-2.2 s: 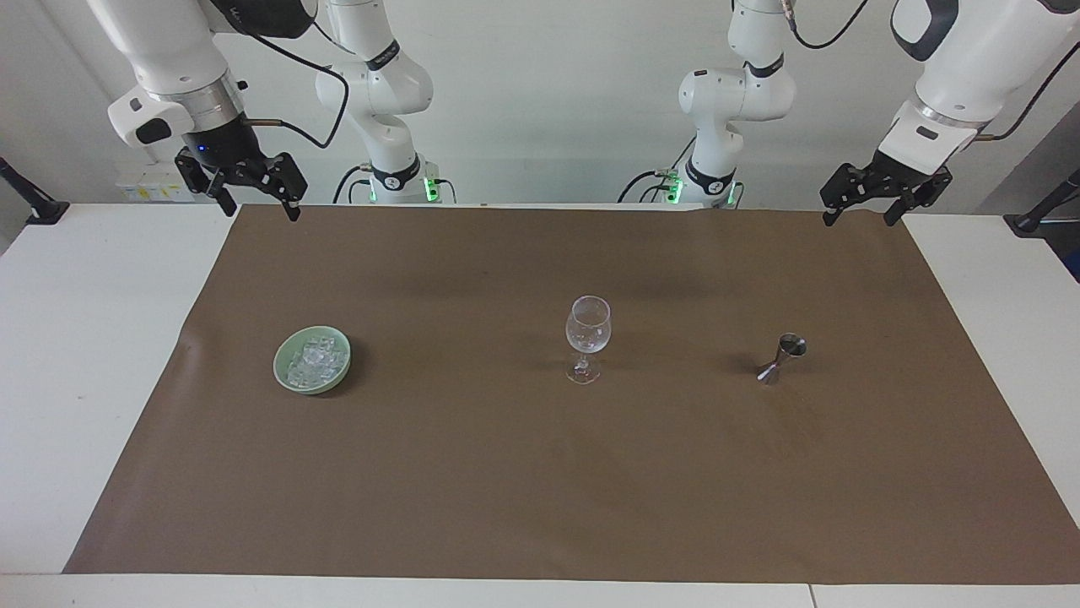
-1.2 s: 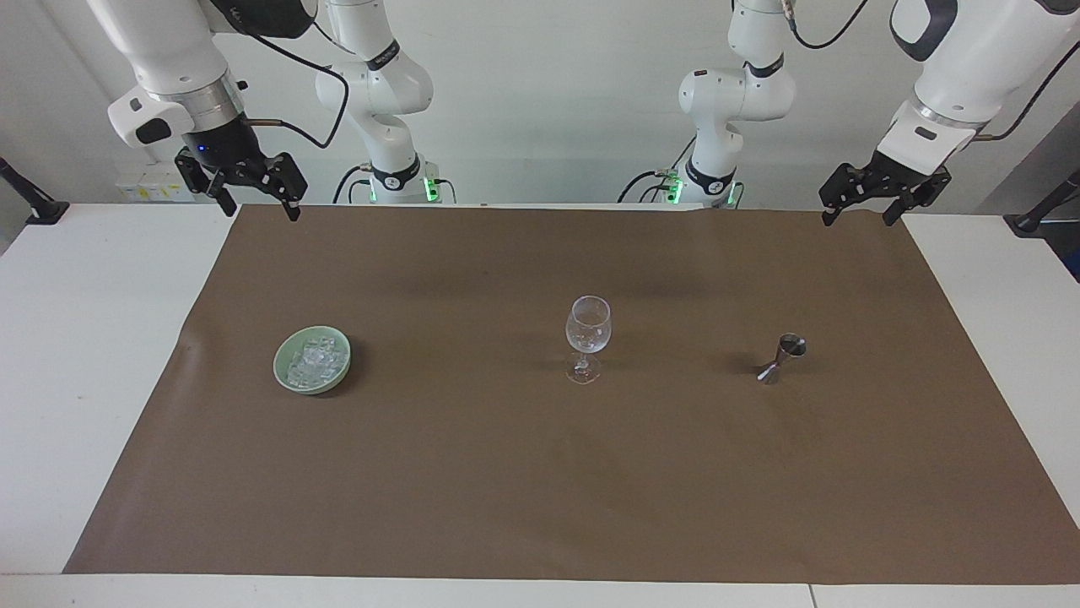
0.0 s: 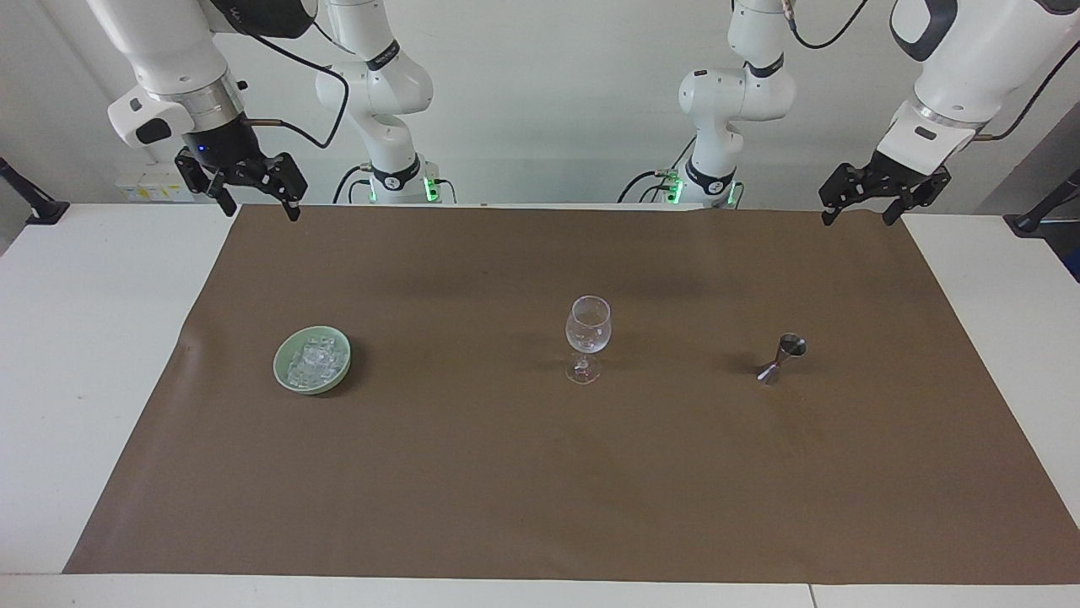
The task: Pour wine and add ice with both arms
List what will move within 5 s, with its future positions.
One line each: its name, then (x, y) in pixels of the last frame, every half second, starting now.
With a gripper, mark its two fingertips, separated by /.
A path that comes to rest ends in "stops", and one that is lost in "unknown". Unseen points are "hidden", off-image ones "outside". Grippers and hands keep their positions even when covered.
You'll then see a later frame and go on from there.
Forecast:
robot's left gripper: (830, 221)/(887, 220) (830, 220)/(887, 220) (830, 219)/(887, 219) (831, 220)/(888, 219) (856, 243)/(899, 227) (843, 279)/(849, 254) (815, 321)/(812, 287) (792, 320)/(789, 284) (793, 295)/(787, 257) stops

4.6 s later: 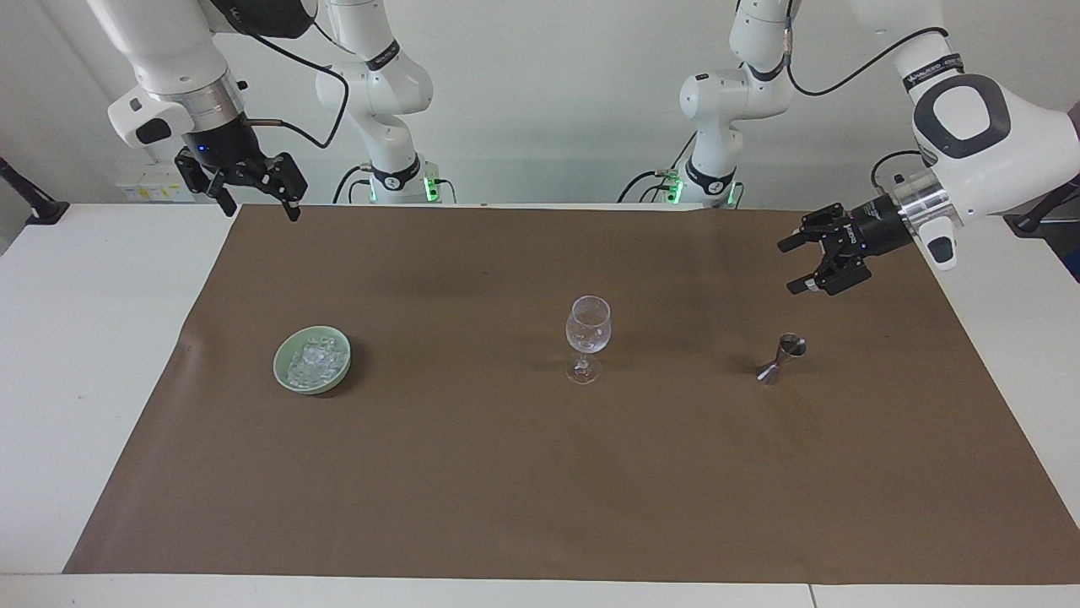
robot's left gripper: (794, 289)/(784, 251) (790, 293)/(777, 256) (794, 287)/(777, 250) (812, 309)/(789, 273) (815, 310)/(795, 276) (834, 332)/(810, 294) (841, 350)/(817, 311) (827, 364)/(807, 324) (818, 377)/(796, 336) (808, 386)/(786, 345) (801, 387)/(779, 347)

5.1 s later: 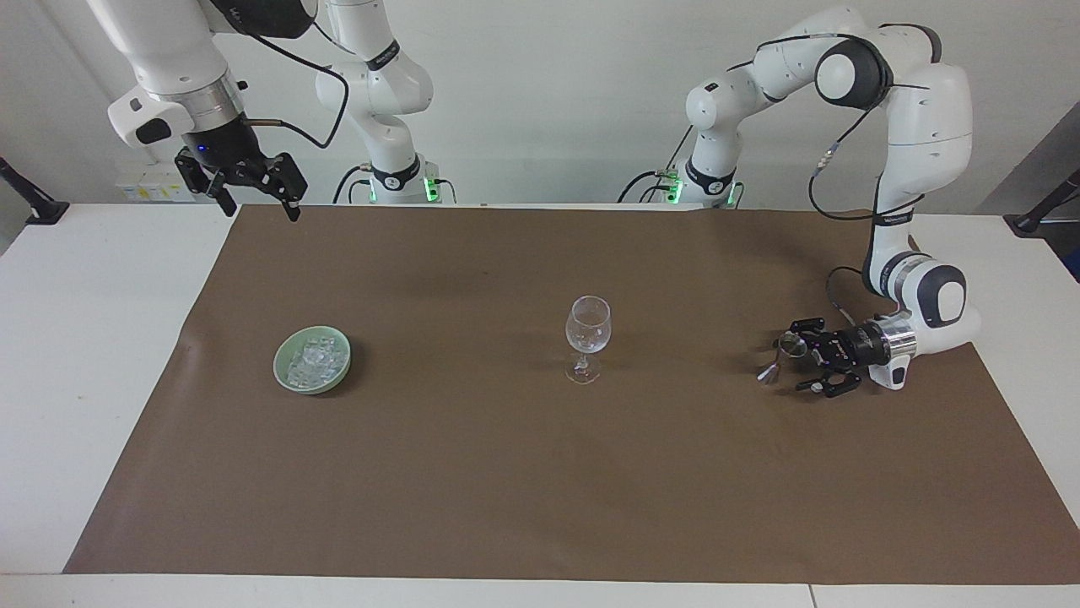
metal jigger: (781, 358) (781, 358) (781, 358) (781, 358) (781, 358) (781, 358) (781, 358) (781, 358) (781, 358) (781, 358) (745, 347)
robot's left gripper: (800, 387)/(778, 347) (793, 387)/(772, 347) (790, 386)/(769, 347) (788, 383)/(768, 347) (789, 383)/(770, 347) (787, 381)/(770, 349) (782, 375)/(771, 356) (779, 369)/(774, 360) (780, 369)/(775, 360) (778, 367)/(774, 359) (746, 359)/(743, 351)

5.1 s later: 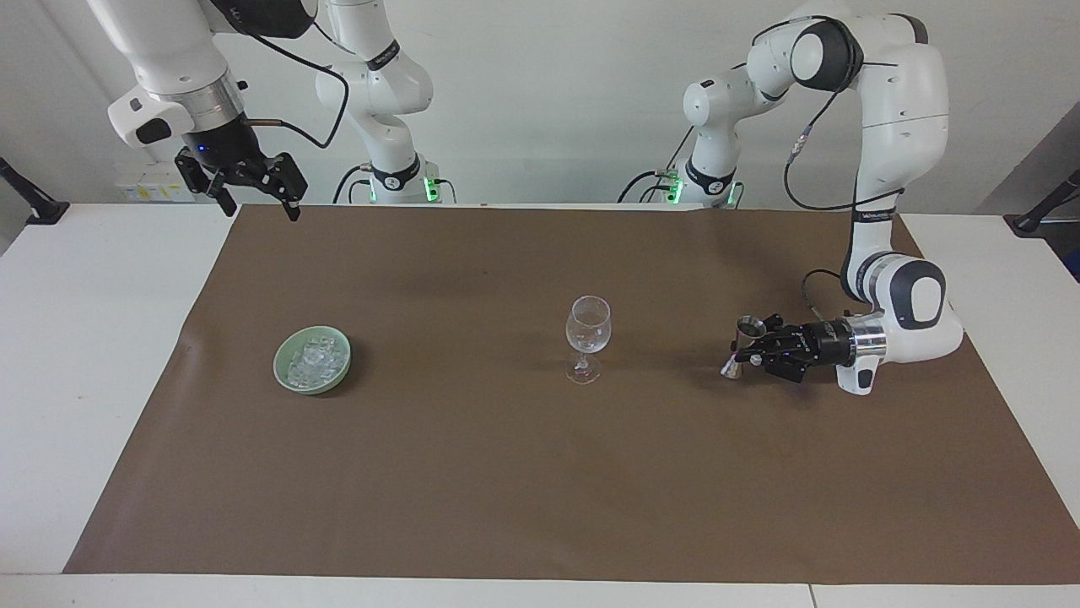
metal jigger: (741, 346) (727, 346) (704, 343) (682, 341) (669, 341) (660, 348) (655, 343) (647, 336) (641, 336) stops
robot's left gripper: (743, 358)/(739, 350) (722, 358)/(719, 348) (704, 356)/(701, 347) (683, 354)/(681, 345) (664, 355)/(663, 346) (657, 362)/(654, 353) (655, 353)/(652, 344) (643, 348)/(642, 339) (643, 349)/(642, 341) (631, 347)/(631, 341) (632, 347)/(633, 342)

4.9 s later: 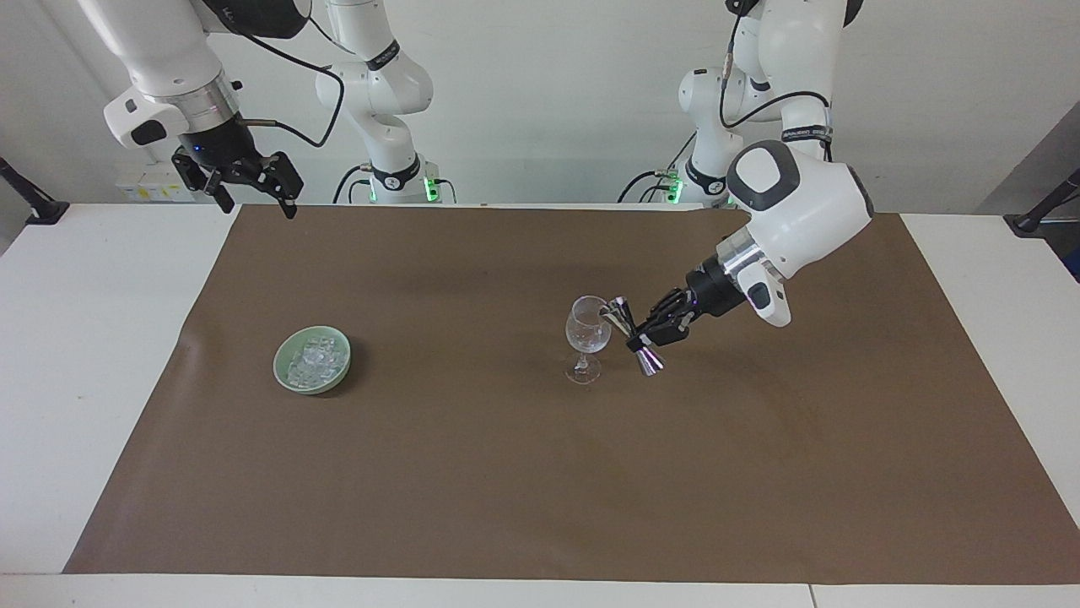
robot's right gripper: (231, 209)/(289, 214) (230, 209)/(289, 214) (230, 208)/(288, 214) (230, 208)/(288, 214) (230, 208)/(288, 214) (230, 208)/(288, 214) (230, 208)/(288, 214) (229, 208)/(288, 214) (229, 208)/(288, 214) (231, 209)/(289, 214) (241, 236)/(300, 232)

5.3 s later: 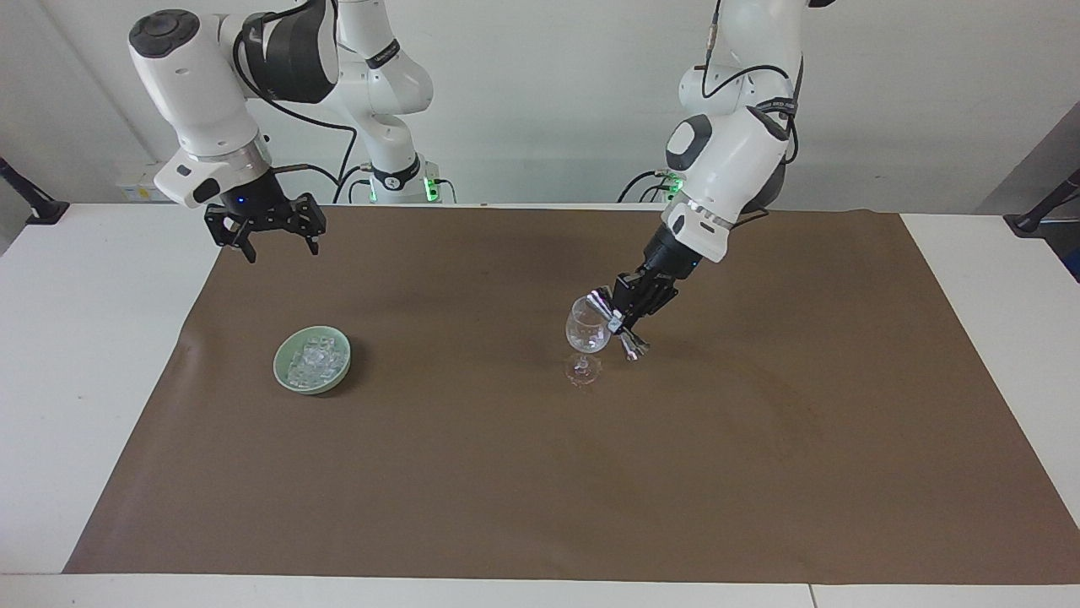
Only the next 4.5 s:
metal jigger: (618, 323) (635, 320) (661, 320) (696, 338) (725, 344) (753, 347) (789, 370) (797, 373) stops
robot's left gripper: (615, 331)/(622, 331) (637, 327)/(641, 324) (662, 330)/(664, 326) (699, 352)/(699, 345) (736, 357)/(734, 349) (751, 370)/(748, 361) (786, 381)/(781, 372) (795, 384)/(790, 375) (802, 391)/(791, 374) (819, 399)/(794, 360)
robot's right gripper: (258, 262)/(315, 253) (271, 288)/(324, 269) (277, 322)/(326, 298) (284, 358)/(330, 333) (297, 357)/(327, 341) (298, 362)/(326, 347) (298, 361)/(317, 351) (301, 360)/(317, 352) (303, 360)/(315, 353) (298, 348)/(311, 342)

